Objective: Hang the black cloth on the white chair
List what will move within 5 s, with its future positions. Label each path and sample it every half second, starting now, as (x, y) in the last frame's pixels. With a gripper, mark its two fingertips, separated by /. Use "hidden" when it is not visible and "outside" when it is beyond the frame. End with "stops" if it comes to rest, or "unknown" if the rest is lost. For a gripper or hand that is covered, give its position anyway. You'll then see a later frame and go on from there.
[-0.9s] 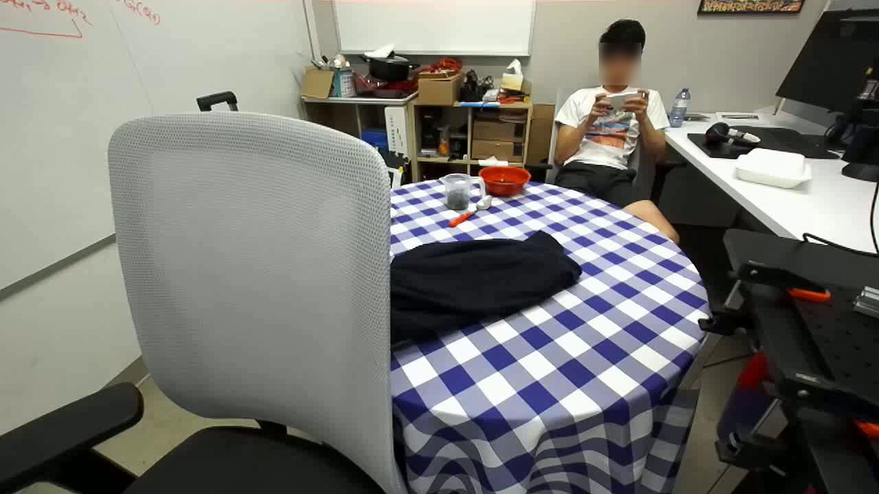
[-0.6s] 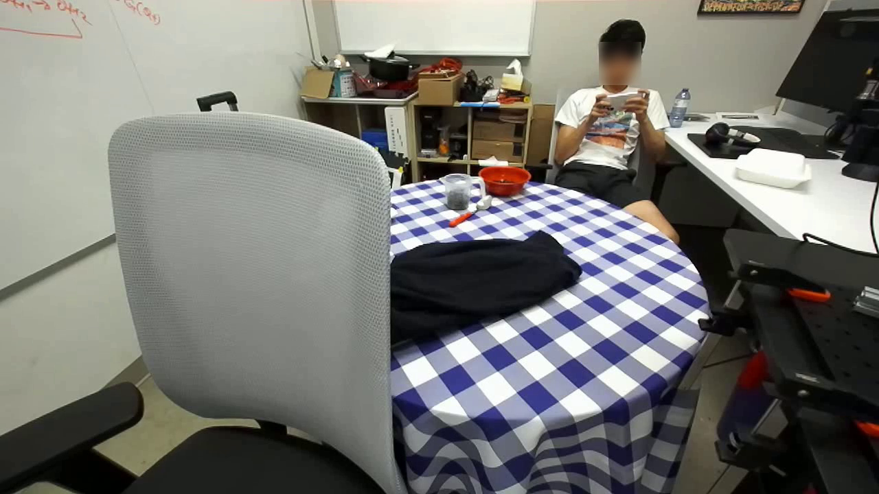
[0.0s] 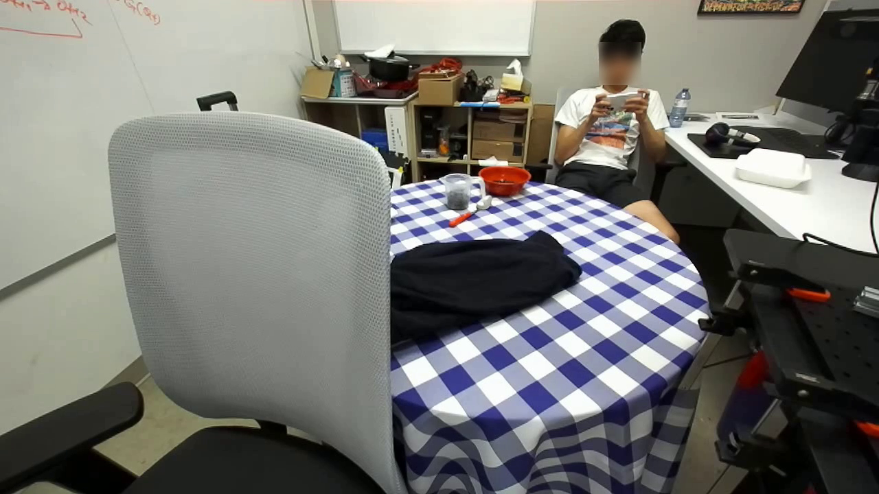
black cloth: (453, 287) (453, 287) (453, 287) (453, 287) (453, 287) (453, 287) (453, 287) (452, 288) (451, 286) (448, 278) (430, 261)
gripper: outside (567, 39)/(527, 49) (577, 118)/(536, 124) (589, 181)/(548, 183) (587, 213)/(550, 214) (564, 224)/(534, 228) (560, 242)/(533, 248) (546, 255)/(532, 258) (534, 260)/(532, 260) (526, 220)/(523, 221) (482, 159)/(480, 158)

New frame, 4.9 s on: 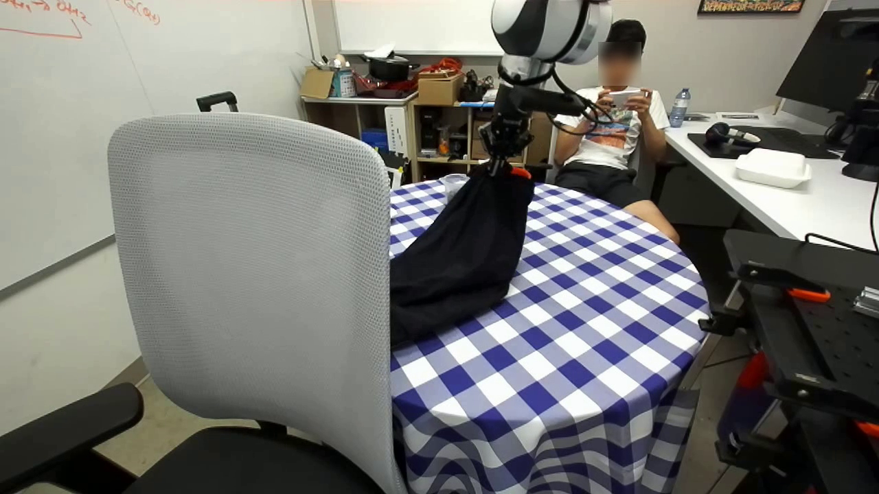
black cloth: (437, 269) (410, 241) (365, 197) (320, 153) (279, 124) (239, 98) (243, 143) (257, 204) stops
gripper: (497, 176)/(494, 176) (442, 107)/(439, 106) (386, 30)/(383, 29) outside outside outside (54, 89)/(43, 92) (152, 196)/(94, 236) (192, 133)/(88, 193) (300, 53)/(238, 77) (412, 49)/(368, 60)

